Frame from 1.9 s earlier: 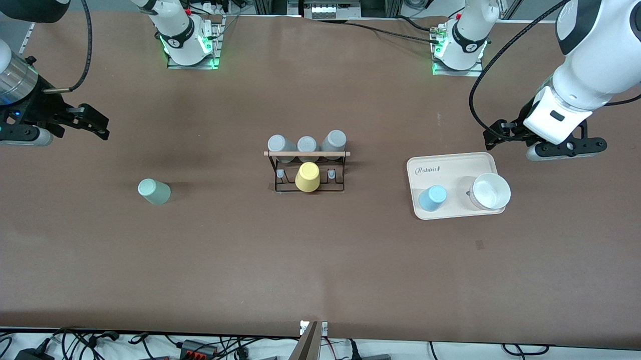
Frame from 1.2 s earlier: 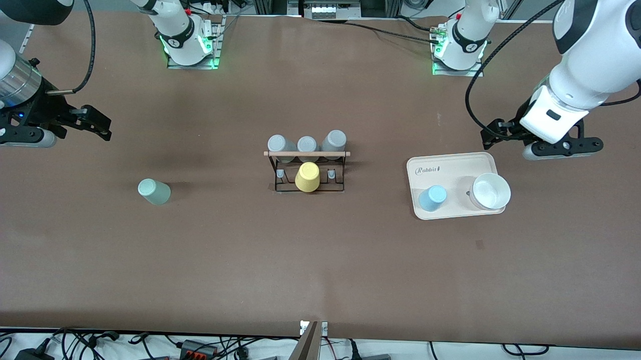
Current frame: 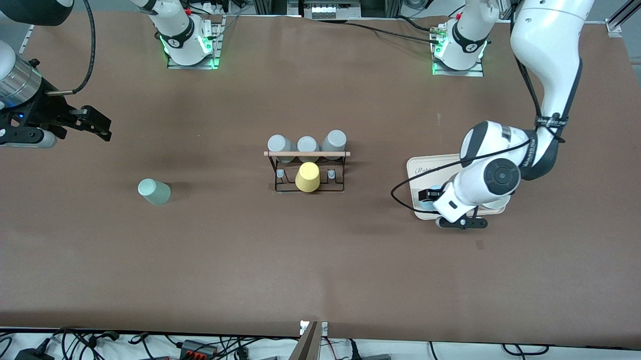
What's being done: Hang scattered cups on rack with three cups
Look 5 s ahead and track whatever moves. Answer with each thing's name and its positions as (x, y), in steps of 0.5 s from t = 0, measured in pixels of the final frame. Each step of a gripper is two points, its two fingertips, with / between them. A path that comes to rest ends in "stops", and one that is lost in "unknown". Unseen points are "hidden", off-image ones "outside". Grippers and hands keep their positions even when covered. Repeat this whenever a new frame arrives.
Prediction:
light blue cup: (433, 198) hidden hidden hidden hidden (404, 196) (354, 183) (334, 177) (331, 179) stops
robot's left gripper: (424, 199)/(453, 199) (420, 200)/(448, 201) (419, 198)/(446, 200) (425, 199)/(444, 202) (430, 199)/(449, 203) (403, 195)/(424, 198) (346, 175)/(368, 174) (327, 170)/(348, 167) (326, 172)/(346, 170) (321, 181)/(348, 178) (369, 203)/(399, 194)
robot's right gripper: (66, 135)/(107, 138) (66, 135)/(107, 138) (66, 135)/(107, 138) (66, 135)/(107, 138) (66, 135)/(107, 138) (67, 137)/(108, 139) (78, 156)/(115, 158) (103, 185)/(135, 186) (126, 191)/(154, 190) (133, 189)/(160, 188) (139, 189)/(157, 188)

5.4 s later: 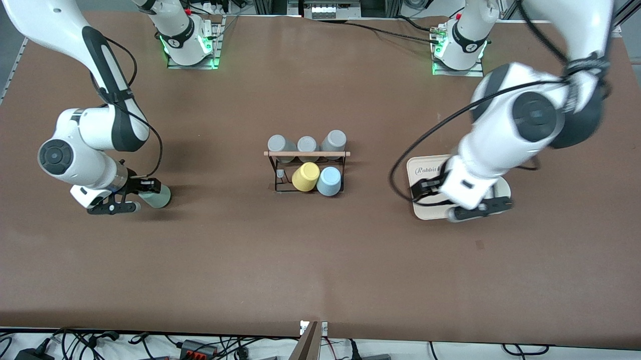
pale green cup: (154, 194) (174, 189) (222, 183) (253, 180) (275, 178) (281, 179) stops
robot's left gripper: (416, 198)/(449, 191) (473, 168)/(511, 164) (482, 162)/(519, 159) (477, 152)/(514, 149) stops
robot's right gripper: (138, 191)/(156, 190) (150, 187)/(171, 187) (204, 175)/(226, 177) (246, 170)/(267, 175) (263, 165)/(283, 171) (271, 174)/(290, 180) (271, 175)/(291, 181) (238, 180)/(269, 187) (133, 180)/(166, 187) (67, 157)/(106, 163) (66, 138)/(104, 142)

